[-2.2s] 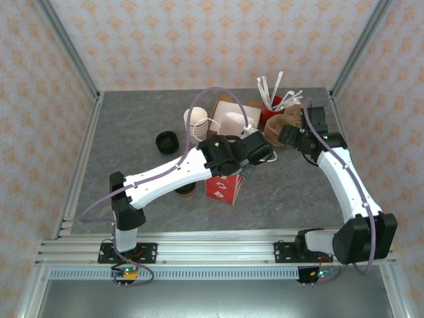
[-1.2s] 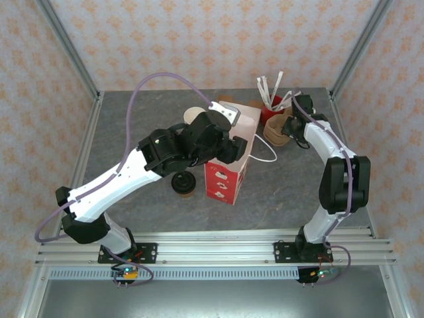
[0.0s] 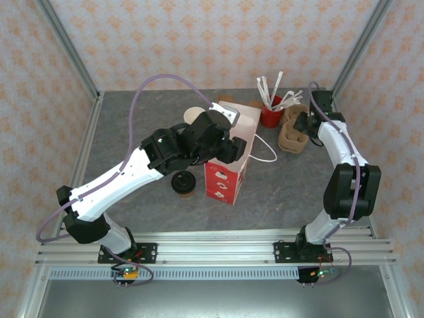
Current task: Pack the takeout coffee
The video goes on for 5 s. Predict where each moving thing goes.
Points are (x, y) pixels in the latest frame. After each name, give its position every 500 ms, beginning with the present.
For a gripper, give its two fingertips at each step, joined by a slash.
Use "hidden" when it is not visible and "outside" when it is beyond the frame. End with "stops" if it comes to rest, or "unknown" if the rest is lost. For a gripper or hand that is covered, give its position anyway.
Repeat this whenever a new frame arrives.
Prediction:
red paper bag: (229, 158) (229, 158) (229, 158) (229, 158) (229, 158) (229, 158) (229, 158) (229, 158) (229, 158) (230, 158) (242, 162)
brown pulp cup carrier: (293, 126) (293, 126) (293, 126) (293, 126) (293, 126) (293, 126) (297, 122) (304, 118) (314, 127) (309, 124) (297, 117)
robot's left gripper: (223, 135)/(241, 143) (224, 137)/(242, 144) (224, 136)/(241, 144) (224, 137)/(241, 145) (225, 137)/(242, 145) (225, 137)/(242, 145) (224, 138)/(242, 145) (224, 138)/(241, 145) (193, 131)/(211, 134) (208, 156)/(223, 157) (229, 168)/(242, 170)
robot's right gripper: (301, 125)/(311, 129) (293, 123)/(303, 126) (292, 122)/(301, 125) (292, 122)/(301, 124) (293, 121)/(301, 123) (293, 122)/(301, 124) (295, 121)/(301, 122) (304, 114)/(310, 116) (315, 125)/(322, 128) (308, 124)/(314, 127) (297, 117)/(303, 120)

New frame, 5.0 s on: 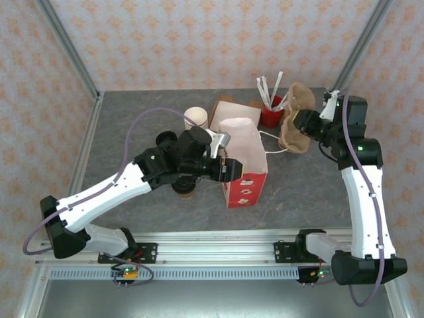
brown pulp cup carrier: (297, 117) (286, 119) (274, 121) (263, 122) (255, 124) (244, 128) (241, 132) (239, 137) (237, 141) (240, 144) (241, 146)
robot's left gripper: (229, 169)/(243, 170) (205, 136)/(219, 139) (205, 114)/(220, 118) (220, 118)/(228, 122) (222, 126)/(224, 127) (214, 130)/(218, 131) (200, 129)/(214, 132) (196, 153)/(205, 154) (202, 157)/(202, 157) stops
robot's right gripper: (297, 117)/(303, 120) (265, 117)/(271, 118) (257, 122)/(264, 122) (262, 122)/(269, 122) (254, 125)/(260, 125) (244, 128)/(249, 128) (240, 134)/(245, 134) (238, 135)/(244, 135) (236, 141)/(242, 140) (237, 144)/(243, 143) (240, 146)/(245, 145)

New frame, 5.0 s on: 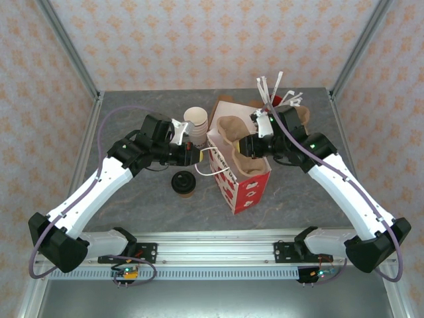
brown pulp cup carrier: (241, 146) (241, 146) (241, 147) (242, 148) (240, 152) (240, 154) (241, 154) (241, 156) (242, 158) stops
robot's right gripper: (240, 146)/(245, 145) (239, 146)/(245, 145) (239, 145)/(245, 144) (241, 148)/(246, 147) (239, 153)/(245, 151) (239, 156)/(245, 153) (239, 155)/(246, 153) (240, 155)/(247, 153) (241, 160)/(247, 158) (241, 162)/(247, 160) (239, 164)/(246, 162)

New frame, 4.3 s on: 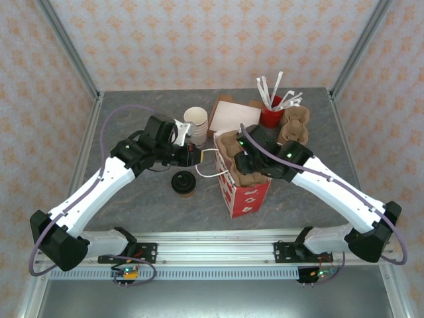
brown pulp cup carrier: (242, 158) (242, 160) (241, 161) (241, 162) (241, 164) (240, 166) hidden hidden (239, 168) stops
robot's right gripper: (240, 161)/(247, 159) (239, 163)/(246, 161) (238, 166)/(245, 164) (239, 168)/(245, 166) (240, 173)/(247, 171) (237, 176)/(244, 174) (238, 180)/(246, 178) (238, 181)/(247, 178) (233, 176)/(248, 171) (228, 164)/(248, 158) (226, 148)/(248, 141)

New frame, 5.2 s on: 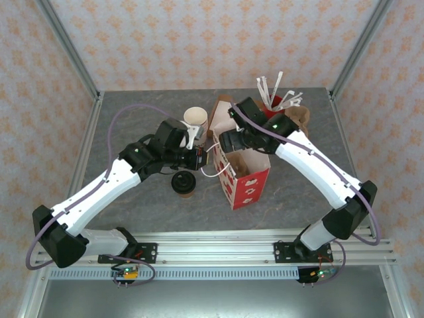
robot's left gripper: (207, 158)/(207, 158) (206, 154)/(216, 155) (153, 133)/(172, 132) (112, 151)/(128, 140) (116, 152)/(132, 141) (117, 153)/(133, 143) (117, 153)/(133, 143) (119, 155)/(134, 144) (121, 156)/(136, 146) stops
robot's right gripper: (227, 142)/(250, 135) (226, 131)/(249, 122) (204, 140)/(226, 127) (172, 181)/(188, 163) (177, 188)/(193, 170) (177, 190)/(193, 174) (178, 190)/(192, 175) (180, 188)/(192, 176) (185, 191)/(197, 178) stops

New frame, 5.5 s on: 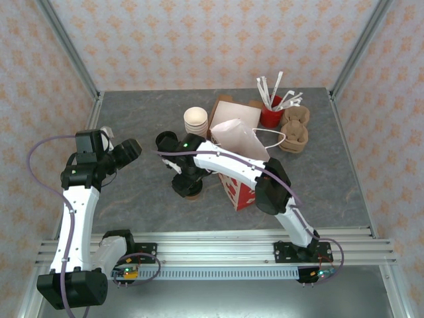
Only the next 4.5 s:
coffee cup with black lid: (191, 187) (191, 187) (190, 187) (187, 184) (195, 165) (211, 138) (231, 127) (246, 138) (247, 150) (246, 159)
robot's left gripper: (122, 157)/(137, 147) (123, 157)/(138, 147) (123, 157)/(138, 147) (124, 157)/(139, 147) (122, 153)/(137, 143) (140, 144)/(154, 137) (181, 137)/(197, 137) (207, 125)/(220, 129) (213, 126)/(220, 129) (214, 126)/(220, 129)
robot's right gripper: (186, 192)/(199, 178) (186, 192)/(198, 178) (186, 191)/(198, 178) (186, 189)/(196, 177) (178, 169)/(190, 157) (189, 150)/(202, 139) (245, 128)/(262, 122) (243, 144)/(259, 138) (244, 153)/(259, 147) (243, 162)/(258, 155)

